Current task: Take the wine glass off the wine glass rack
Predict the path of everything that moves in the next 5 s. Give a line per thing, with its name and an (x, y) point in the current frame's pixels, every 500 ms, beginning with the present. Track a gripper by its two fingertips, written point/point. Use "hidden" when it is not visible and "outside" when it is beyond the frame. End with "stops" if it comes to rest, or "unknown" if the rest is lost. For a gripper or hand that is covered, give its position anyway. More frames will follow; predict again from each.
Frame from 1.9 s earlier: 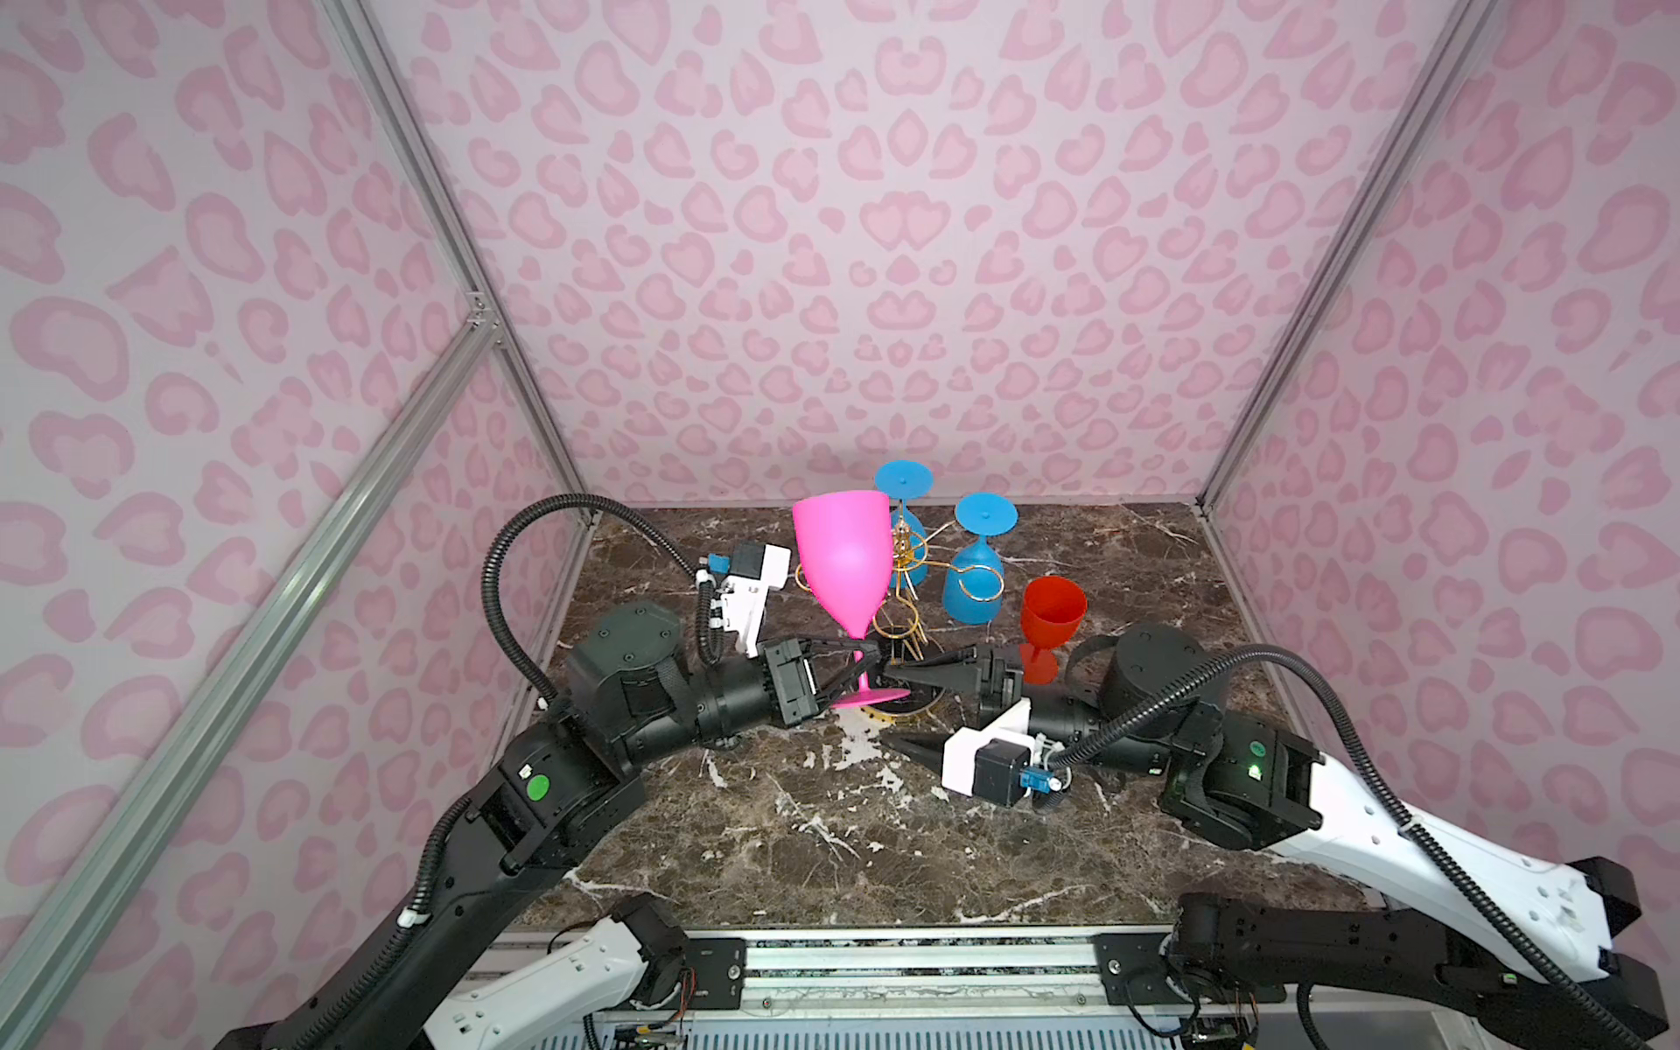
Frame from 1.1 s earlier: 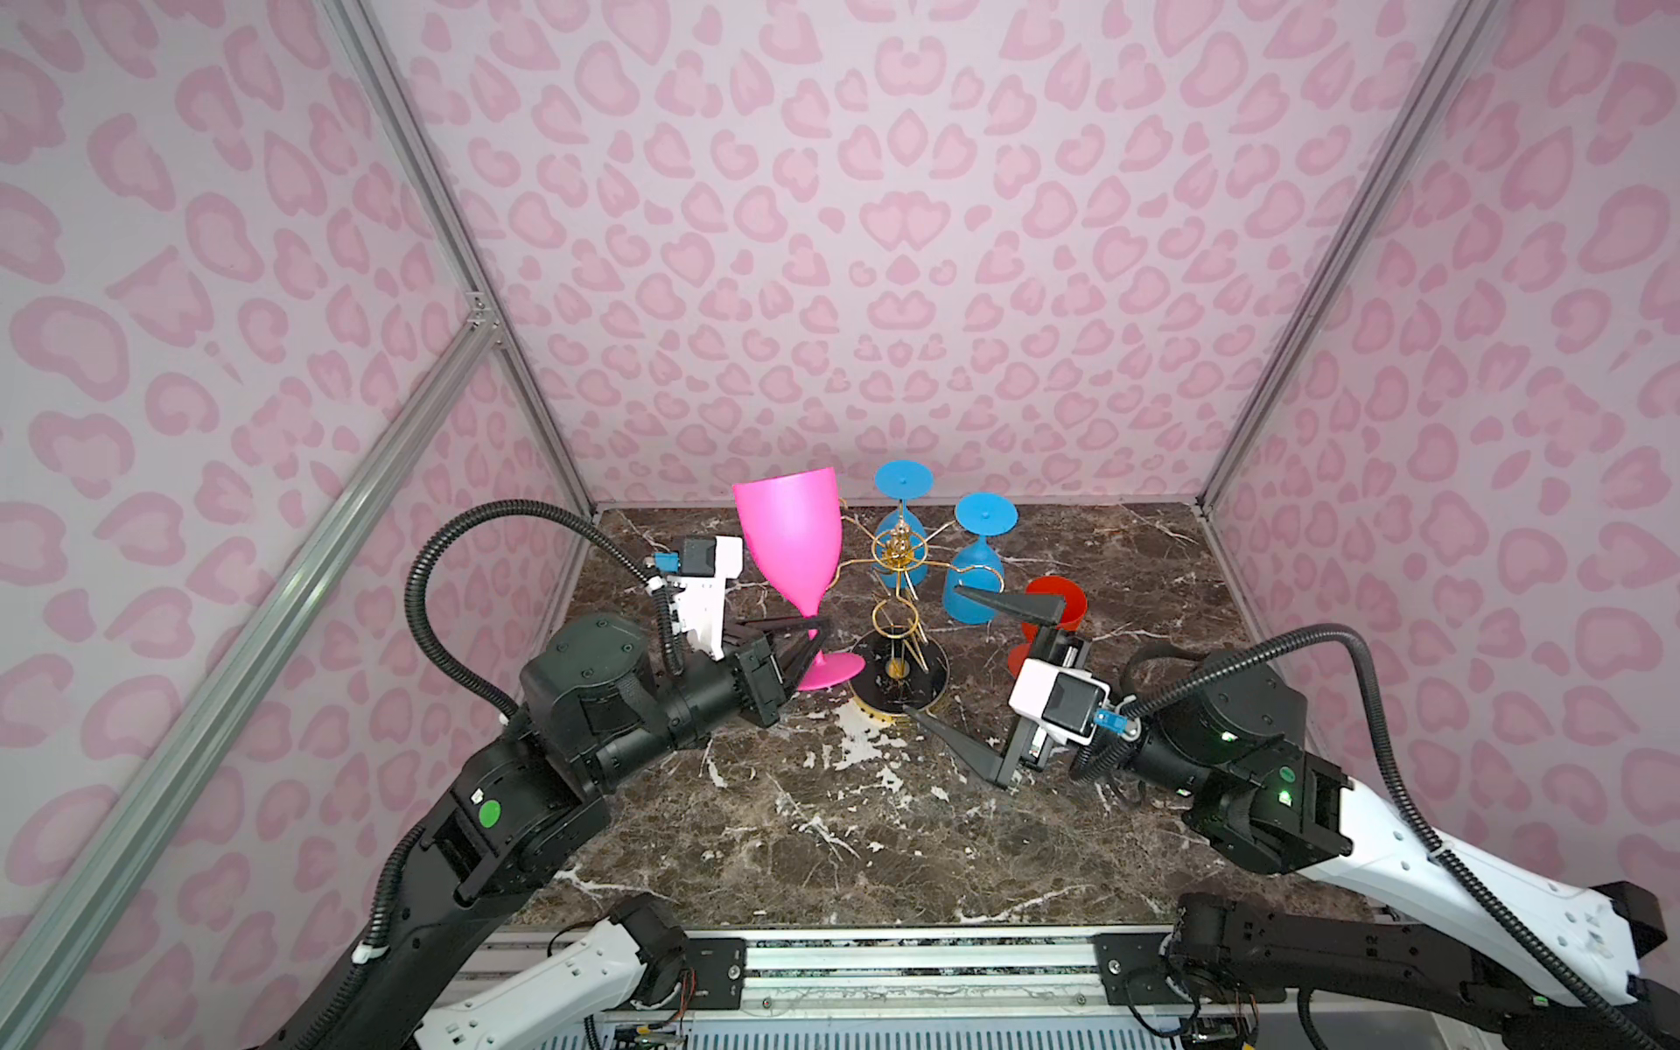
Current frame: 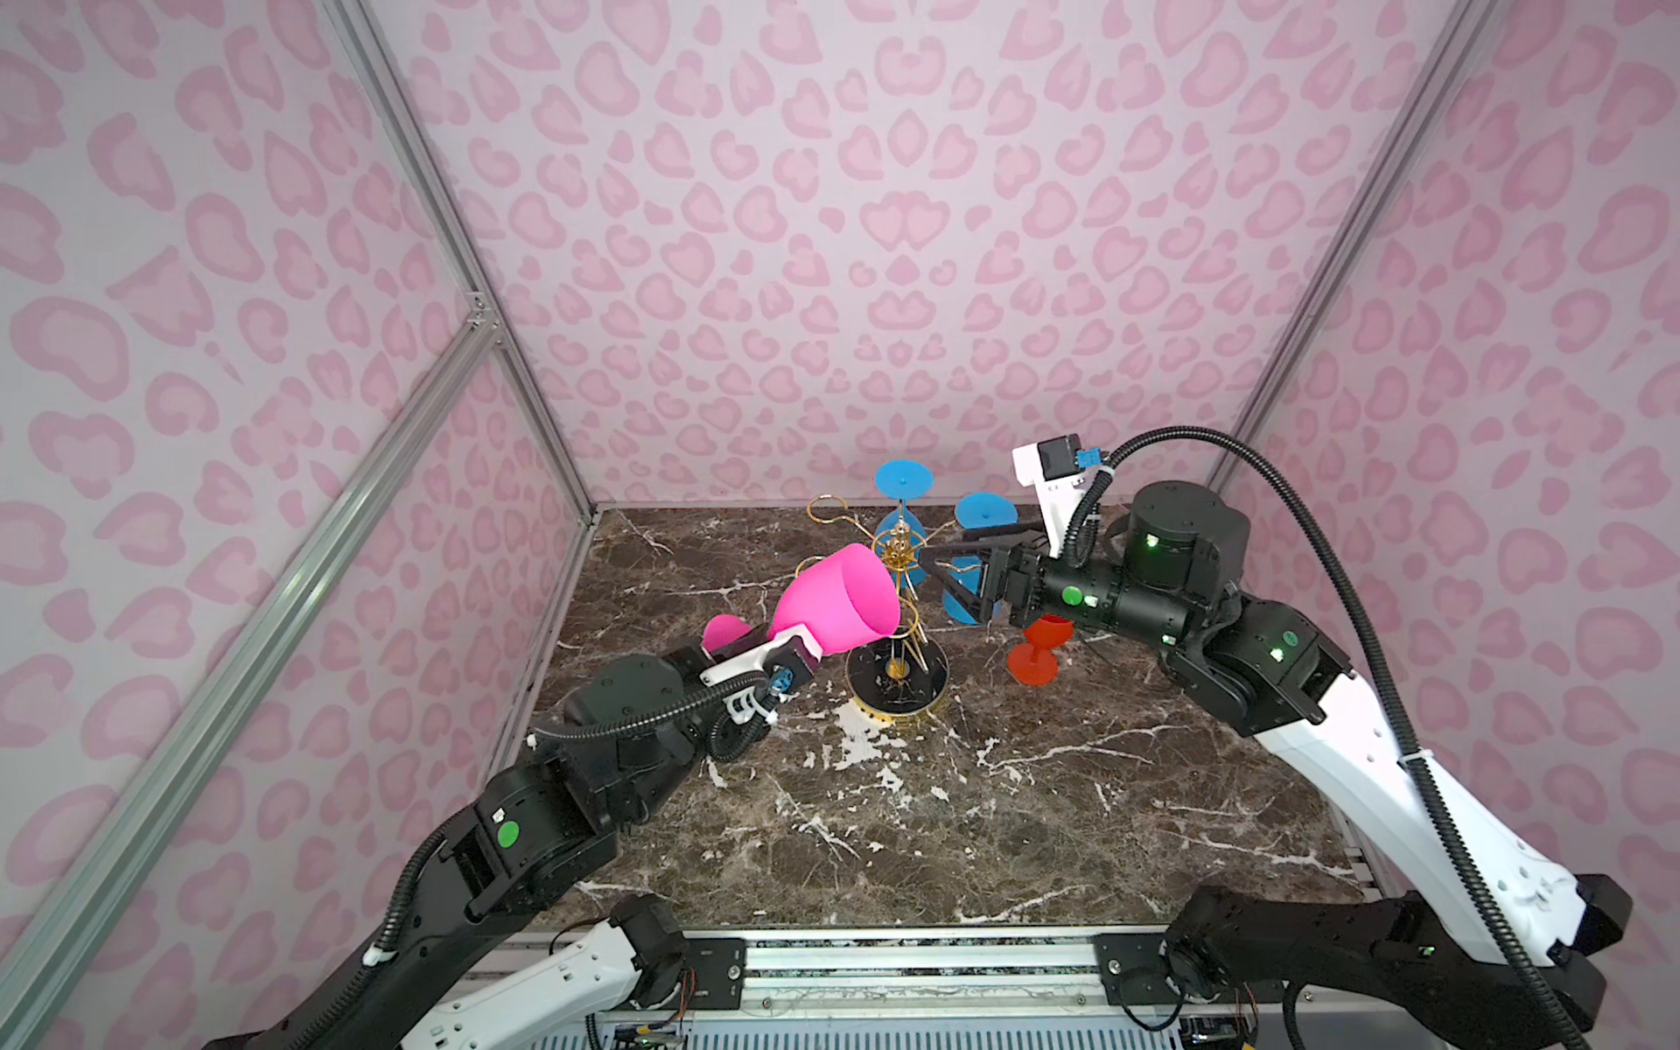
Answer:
pink wine glass: (822, 606) (828, 615) (833, 621) (834, 624) (835, 628) (878, 684) (968, 727) (1038, 699) (1034, 685) (1025, 700) (1008, 707)
robot's left gripper: (767, 623)/(771, 629) (771, 623)/(775, 628) (776, 622)/(780, 628) (765, 608)/(789, 645) (723, 606)/(782, 679) (697, 615)/(773, 684) (697, 618)/(775, 684) (693, 622)/(773, 685) (692, 629)/(772, 688) stops
robot's right gripper: (922, 555)/(963, 538) (905, 586)/(925, 576) (892, 607)/(896, 605) (890, 610)/(891, 609) (889, 611)/(890, 611) (896, 663)/(897, 662) (1019, 713)/(1020, 713) (1092, 686)/(1094, 686) (1065, 662)/(1067, 661) (1064, 673)/(1066, 673) (1043, 679)/(1045, 679)

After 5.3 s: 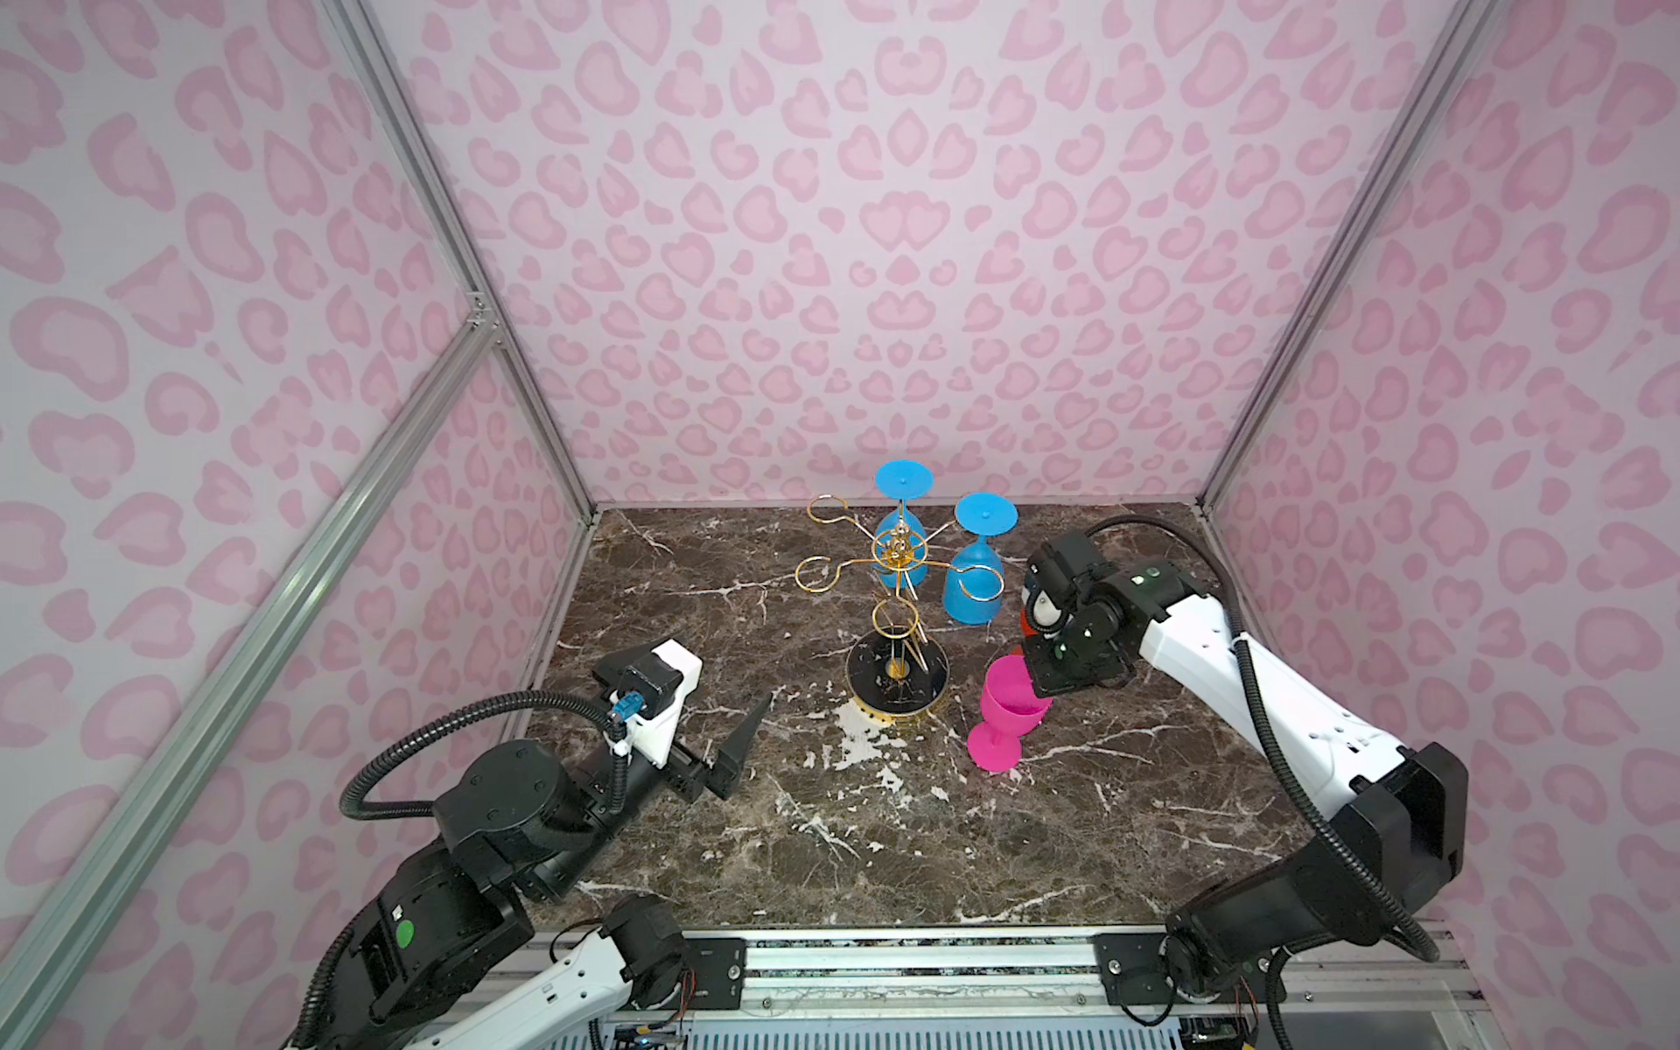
robot's right gripper: (1046, 681)/(1048, 681) (1073, 668)/(1074, 668) (1067, 668)/(1069, 668) (1065, 671)/(1066, 671) (1060, 673)/(1068, 671) (1061, 670)/(1077, 667) (1075, 628)/(1094, 626) (1043, 533)/(1053, 539) (1021, 505)/(1027, 513) stops

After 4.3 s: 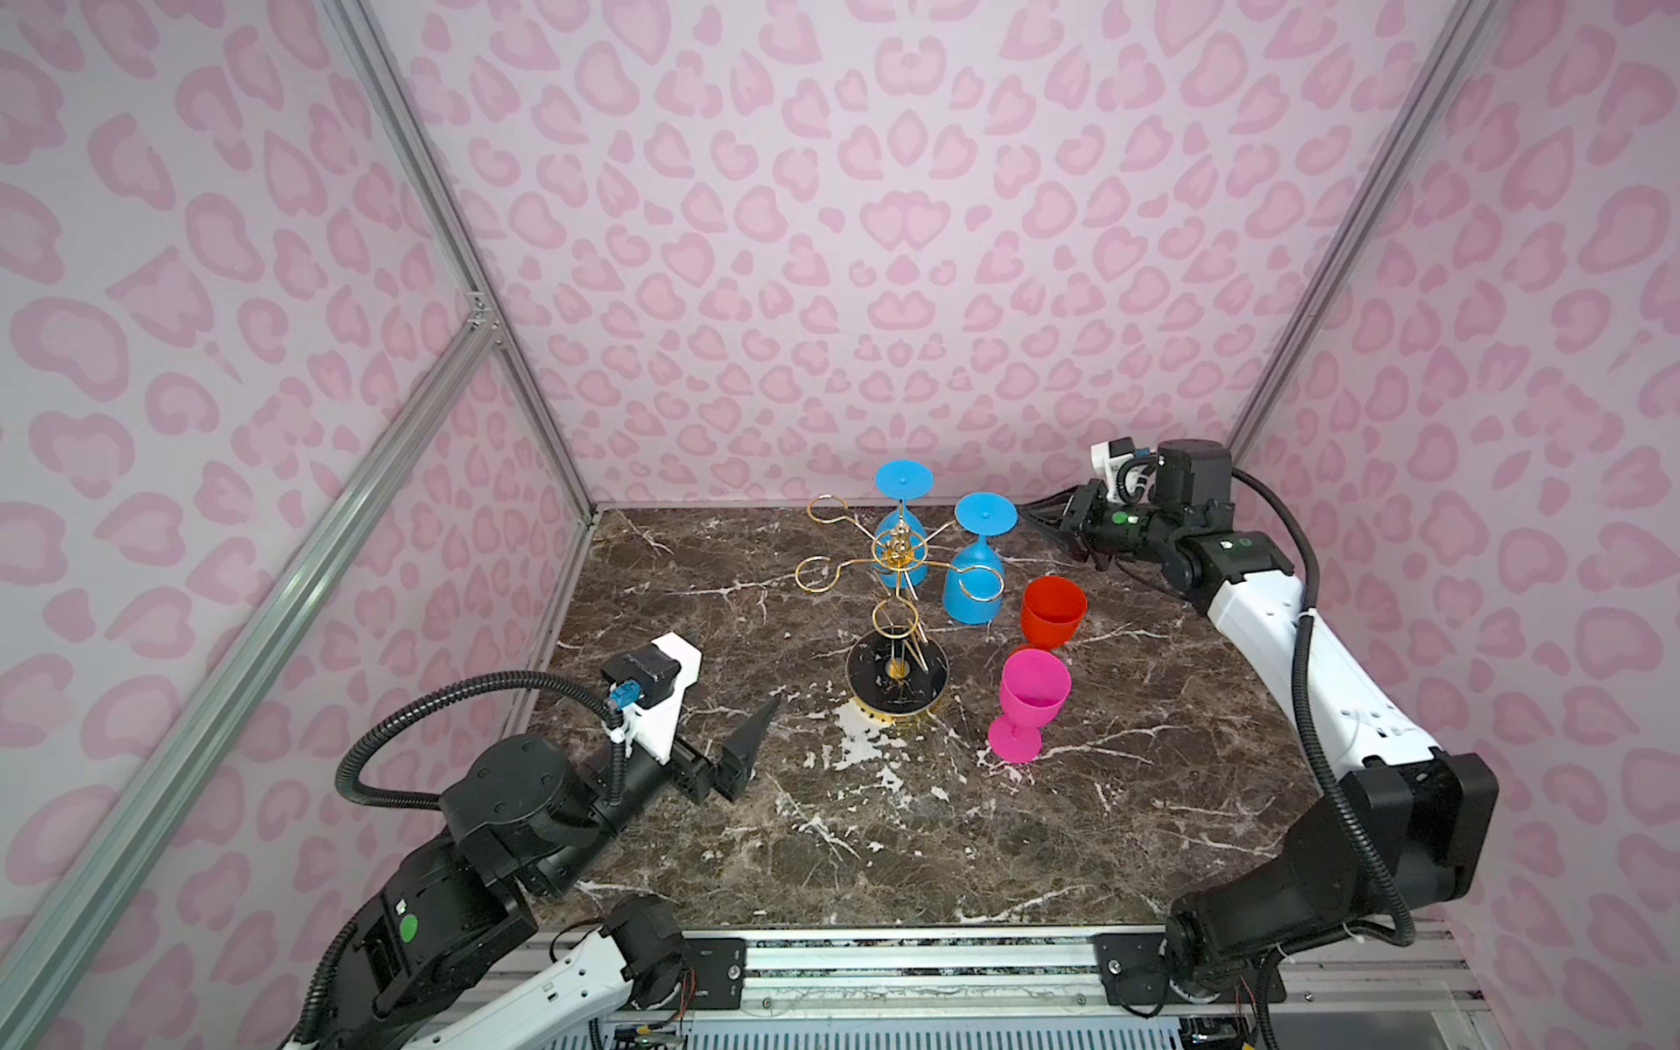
blue wine glass: (977, 562) (979, 560) (982, 558) (984, 556) (977, 562) (970, 568) (963, 573) (961, 578) (983, 582) (1024, 581) (1063, 545)
robot's left gripper: (697, 638)/(775, 694) (698, 638)/(775, 694) (697, 638)/(775, 694) (697, 639)/(774, 694) (696, 639)/(773, 694) (698, 640)/(775, 695) (694, 641)/(772, 696) (693, 642)/(770, 697) (693, 642)/(770, 697) (705, 636)/(781, 690) (724, 609)/(796, 646)
robot's right gripper: (1021, 510)/(1027, 519) (1016, 501)/(1020, 509) (1005, 506)/(1007, 510) (1005, 503)/(1006, 504) (996, 510)/(997, 511) (993, 512)/(993, 513) (981, 513)/(981, 514) (985, 518)/(985, 519) (1007, 525)/(1008, 526) (1049, 524)/(1049, 525) (1099, 498)/(1099, 499)

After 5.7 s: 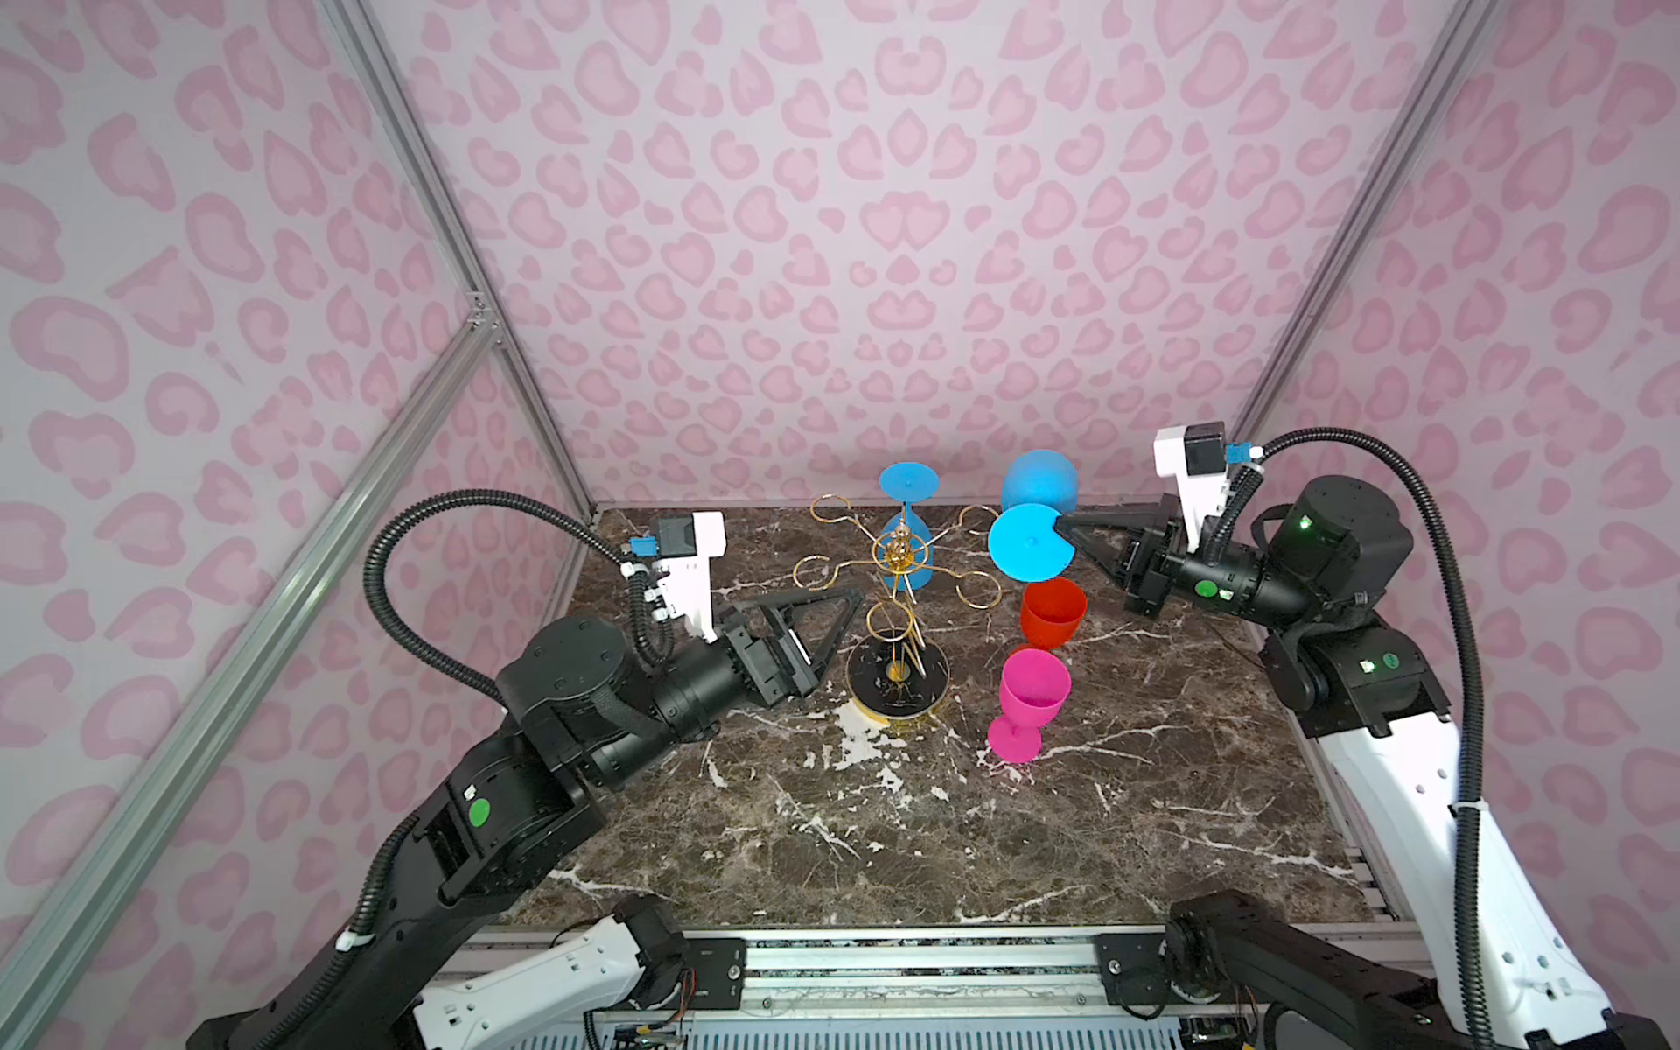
blue wine glass: (1037, 512) (987, 527) (948, 543) (931, 539) (921, 542) (915, 533) (875, 525) (814, 540) (820, 587) (817, 604) (820, 606)
robot's left gripper: (812, 592)/(855, 595) (880, 586)/(911, 580) (926, 595)/(943, 589) (944, 603)/(957, 597) (950, 603)/(955, 601) (952, 607)/(953, 607) (920, 589)/(922, 589) (816, 593)/(821, 595) (777, 627)/(782, 631) stops
robot's right gripper: (1056, 523)/(1057, 522) (1017, 598)/(1017, 596) (976, 637)/(976, 635) (960, 638)/(960, 635) (955, 647)/(955, 644) (954, 647)/(954, 644) (957, 702)/(982, 588) (1025, 500)/(1096, 450) (952, 484)/(991, 476) (894, 564)/(911, 561) (880, 582)/(893, 579)

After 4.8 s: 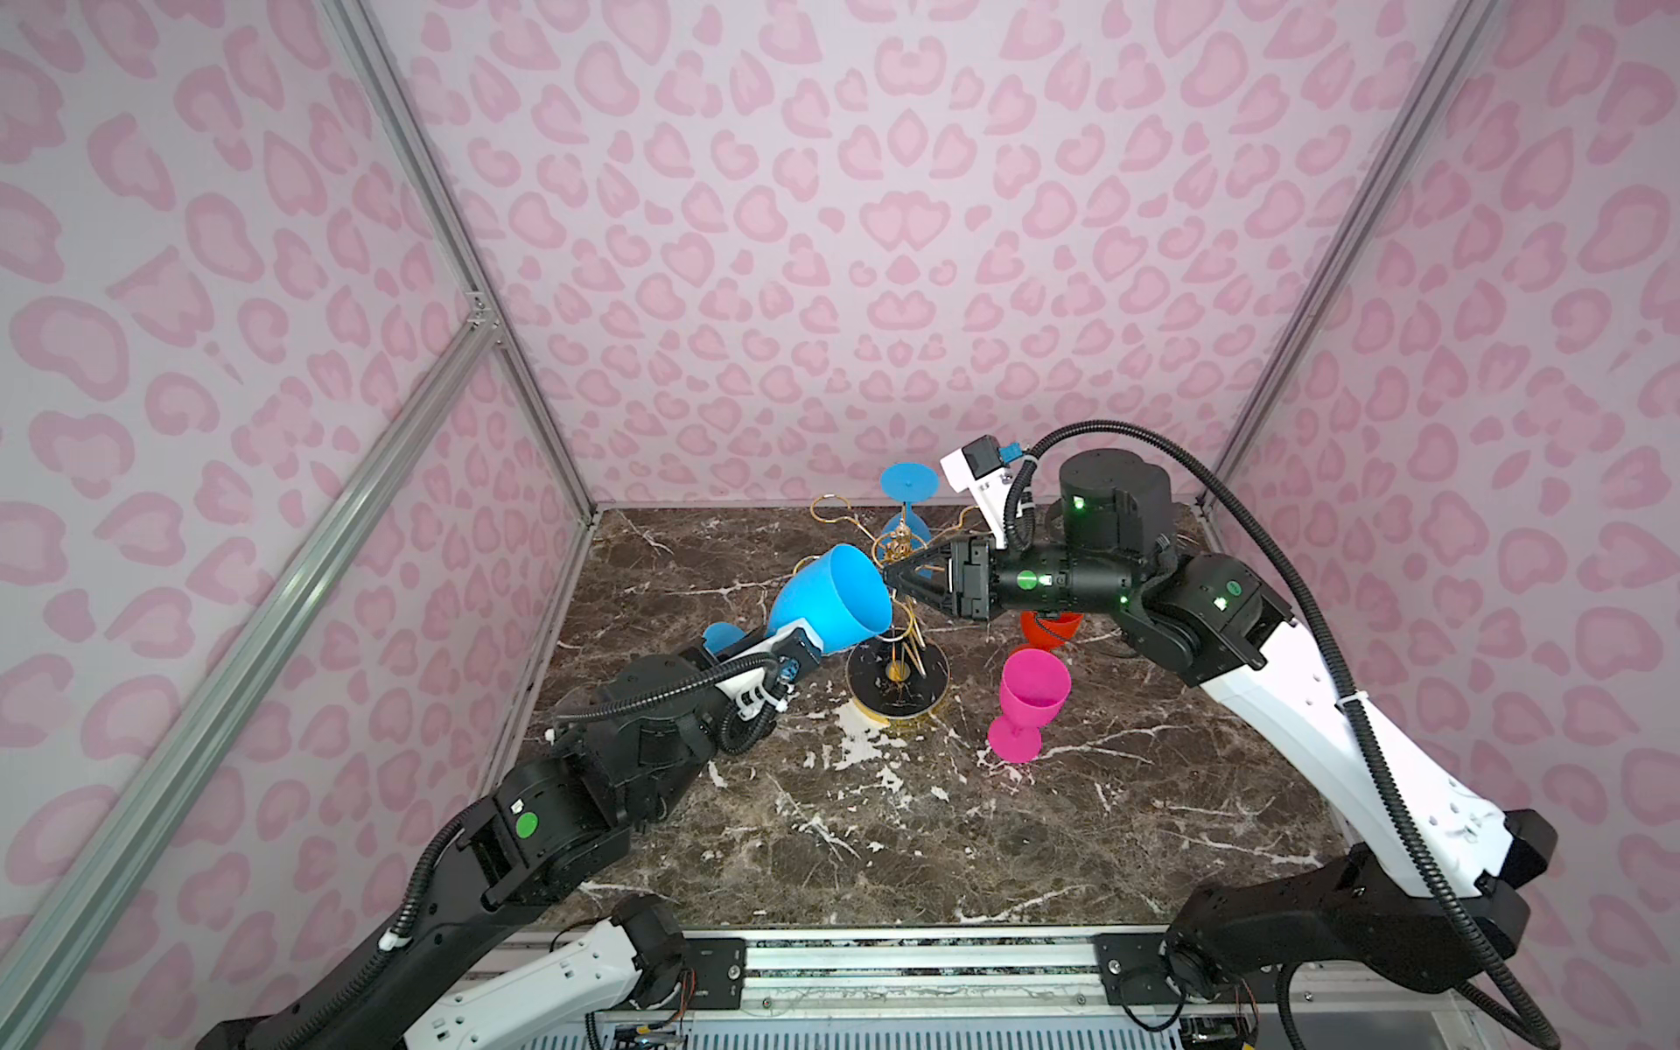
blue wine glass: (819, 606) (821, 606) (832, 609) (843, 612) (874, 640) (934, 703) (976, 756) (954, 770) stops
robot's left gripper: (765, 626)/(769, 631) (766, 628)/(770, 632) (767, 627)/(775, 636) (730, 605)/(793, 670) (692, 616)/(769, 676) stops
robot's right gripper: (885, 575)/(899, 572) (876, 586)/(885, 584) (873, 592)/(874, 592) (877, 589)/(878, 589) (951, 612)/(953, 611) (1037, 701)/(1038, 700) (1011, 725)/(1013, 725) (984, 742)/(986, 741) stops

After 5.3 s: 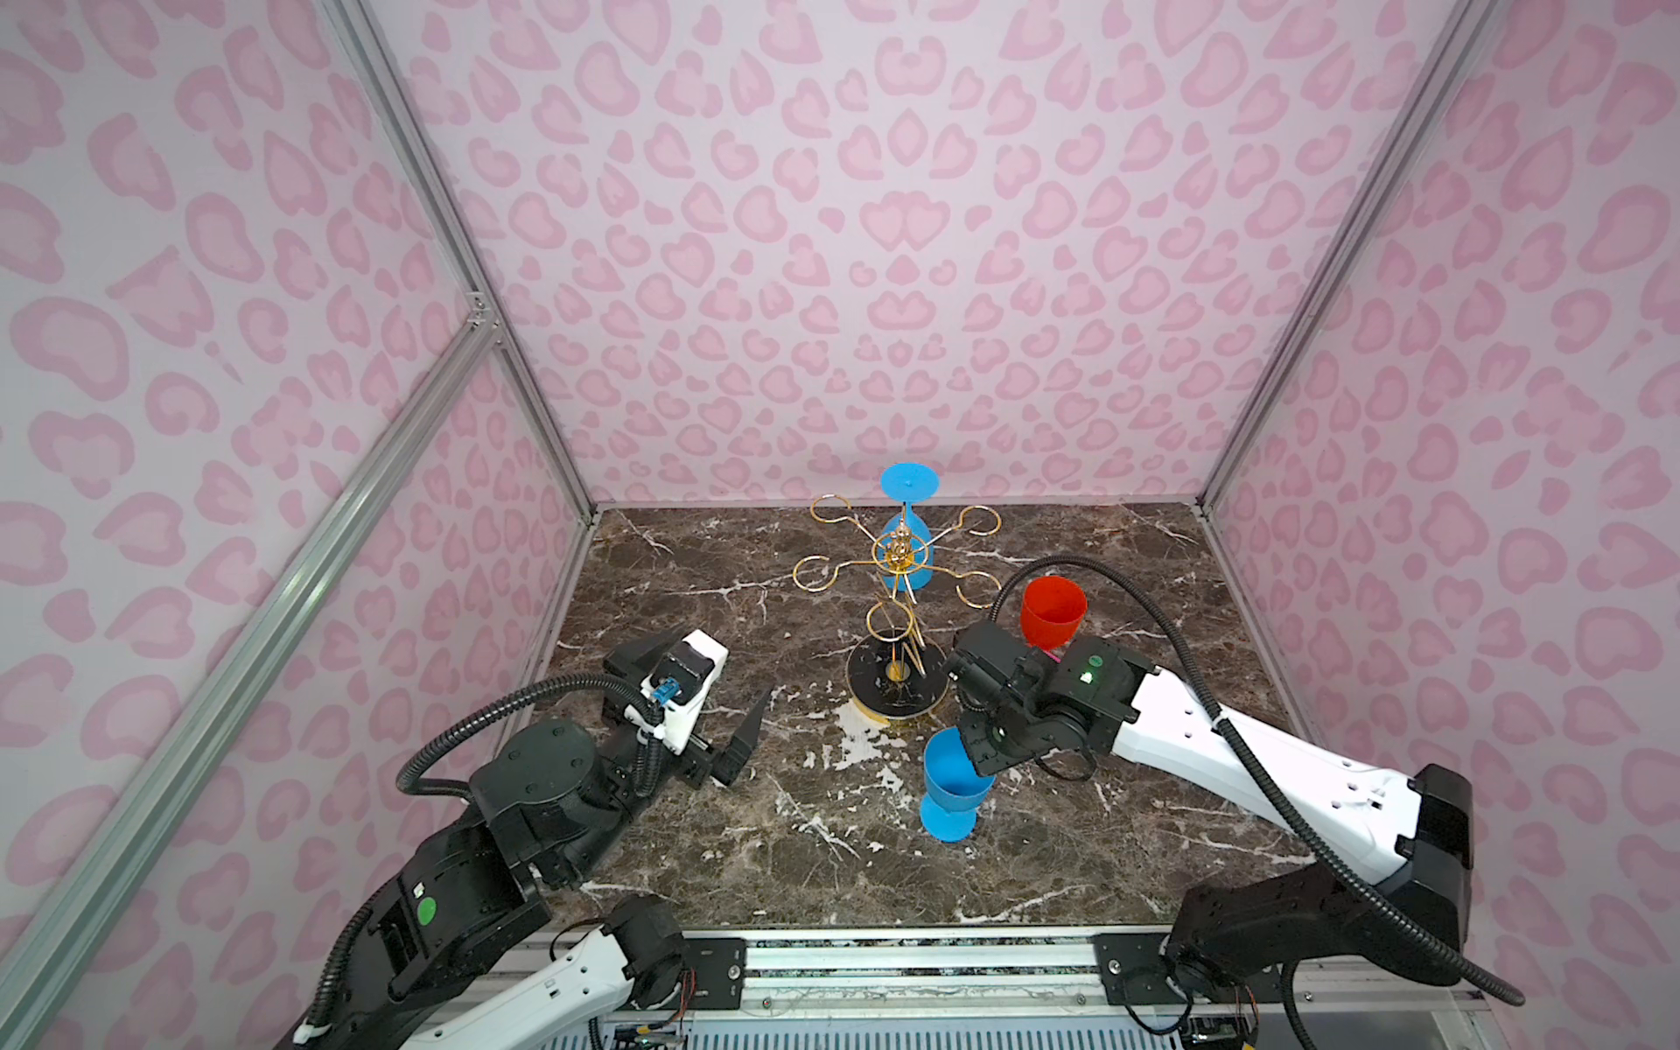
robot's left gripper: (688, 627)/(768, 681) (688, 628)/(769, 680) (690, 616)/(774, 659) (660, 599)/(750, 625) (672, 600)/(757, 616) (679, 604)/(760, 620) (678, 615)/(758, 632) (673, 617)/(754, 634) (666, 620)/(748, 637) stops
robot's right gripper: (975, 746)/(992, 740) (982, 725)/(1001, 718) (1045, 624)/(1062, 623) (1000, 480)/(1010, 484) (951, 458)/(958, 467) (933, 461)/(940, 470) (924, 465)/(928, 471) stops

